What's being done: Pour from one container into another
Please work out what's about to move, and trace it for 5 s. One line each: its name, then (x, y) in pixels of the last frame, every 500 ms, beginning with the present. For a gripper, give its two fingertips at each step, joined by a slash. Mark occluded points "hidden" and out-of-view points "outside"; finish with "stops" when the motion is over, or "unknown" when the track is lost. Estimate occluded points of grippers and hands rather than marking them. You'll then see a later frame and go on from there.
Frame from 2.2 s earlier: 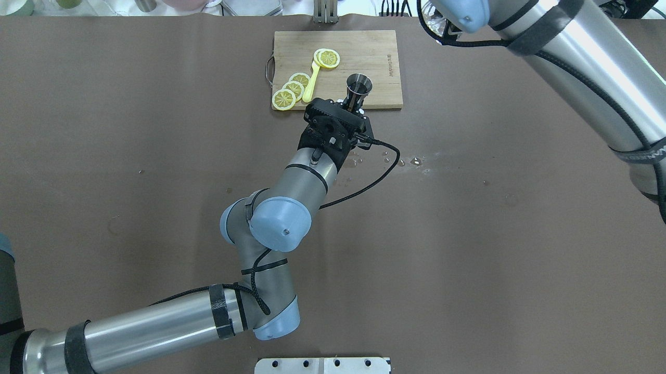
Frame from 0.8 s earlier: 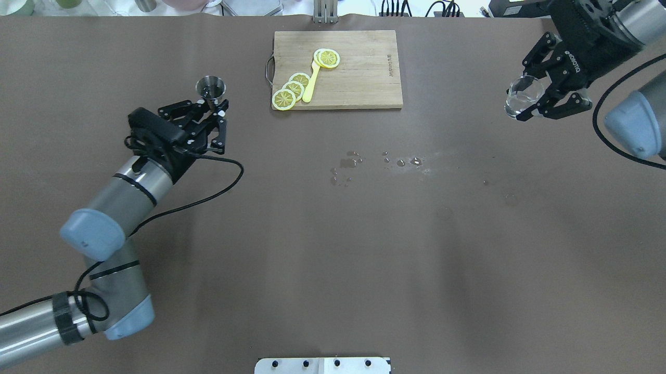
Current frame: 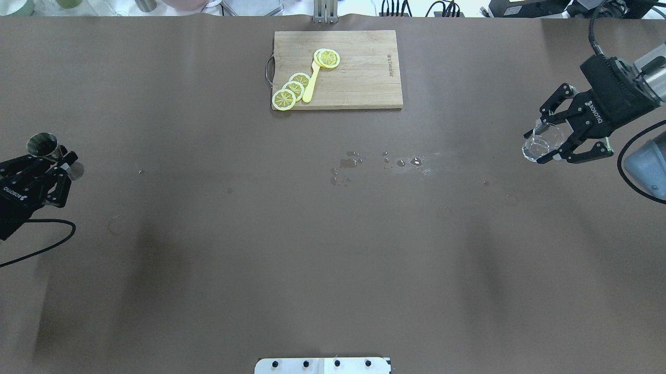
steel jigger: (57, 157) (30, 152) (32, 148) (45, 158) (61, 166) (93, 146) (109, 128) (114, 123) stops
small clear glass cup: (542, 144) (534, 164) (509, 189) (500, 197) (491, 203) (487, 202) stops
robot's left gripper: (65, 149)/(73, 153) (31, 144)/(41, 147) (35, 143)/(45, 144) (47, 157)/(57, 157) (62, 160)/(72, 159) (91, 141)/(100, 139) (108, 118)/(117, 116) (110, 117)/(118, 115) (111, 118)/(122, 115) (98, 121)/(133, 113) (66, 137)/(110, 128)
robot's right gripper: (537, 161)/(525, 140) (529, 180)/(518, 159) (503, 204)/(494, 184) (489, 214)/(480, 195) (487, 216)/(479, 197) (484, 214)/(476, 195) (481, 213)/(473, 193) (487, 218)/(472, 183) (487, 219)/(473, 184) (487, 222)/(472, 187) (485, 196)/(474, 161)

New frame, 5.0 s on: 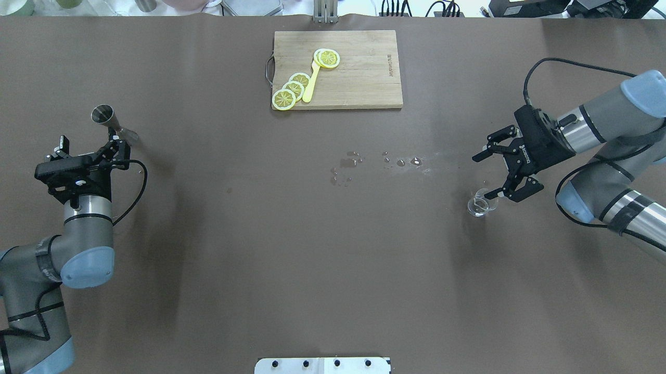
robot's left gripper: (66, 136)/(110, 128) (64, 131)/(110, 122) (84, 129)/(135, 131) (117, 134)/(163, 148) (110, 125)/(148, 147) (8, 103)/(46, 127) outside outside outside outside outside
robot's right gripper: (485, 197)/(474, 162) (507, 114)/(515, 85) (560, 66)/(587, 46) (622, 64)/(663, 54) outside outside outside outside stops

